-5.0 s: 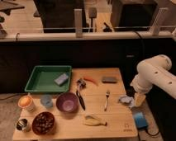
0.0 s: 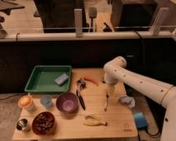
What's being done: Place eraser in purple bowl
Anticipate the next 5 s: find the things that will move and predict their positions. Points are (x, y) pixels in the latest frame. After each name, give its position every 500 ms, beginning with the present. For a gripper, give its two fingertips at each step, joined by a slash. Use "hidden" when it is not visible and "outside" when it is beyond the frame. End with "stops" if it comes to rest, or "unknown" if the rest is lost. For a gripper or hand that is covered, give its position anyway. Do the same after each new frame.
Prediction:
dark gray rectangular eraser: (109, 80) hidden hidden hidden hidden hidden hidden hidden hidden hidden (113, 79)
robot's right gripper: (109, 94)/(104, 79) (109, 96)/(102, 81) (109, 98)/(101, 83) (108, 94)/(102, 80) (108, 86)/(105, 72) (109, 85)/(107, 72) (109, 84)/(108, 78) (109, 81)/(109, 80) (111, 80)/(110, 79) (112, 79)/(112, 78) (113, 77)/(113, 76)

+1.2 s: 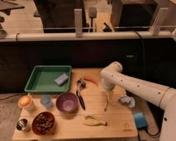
robot's right gripper: (109, 98)/(100, 84) (108, 90)/(103, 76) (108, 84)/(106, 71) (108, 85)/(107, 74) (109, 83)/(109, 80) (110, 81)/(110, 80) (111, 80)/(111, 79) (112, 79)/(111, 78) (113, 77)/(113, 76) stops

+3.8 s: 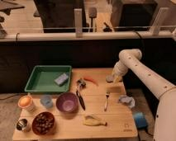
dark gray rectangular eraser: (113, 79) (112, 78) (111, 77) (110, 77) (109, 76) (108, 75) (108, 74) (107, 74) (106, 73) (105, 72) (104, 72)
robot's right gripper: (113, 77)/(113, 76) (113, 77)/(113, 76) (113, 76)/(113, 75) (113, 76)/(113, 75) (113, 75)/(113, 74) (113, 74)/(113, 73) (112, 72)/(112, 71) (111, 72)/(111, 71) (109, 71)/(109, 70) (107, 70)/(107, 69) (105, 69)/(104, 68)

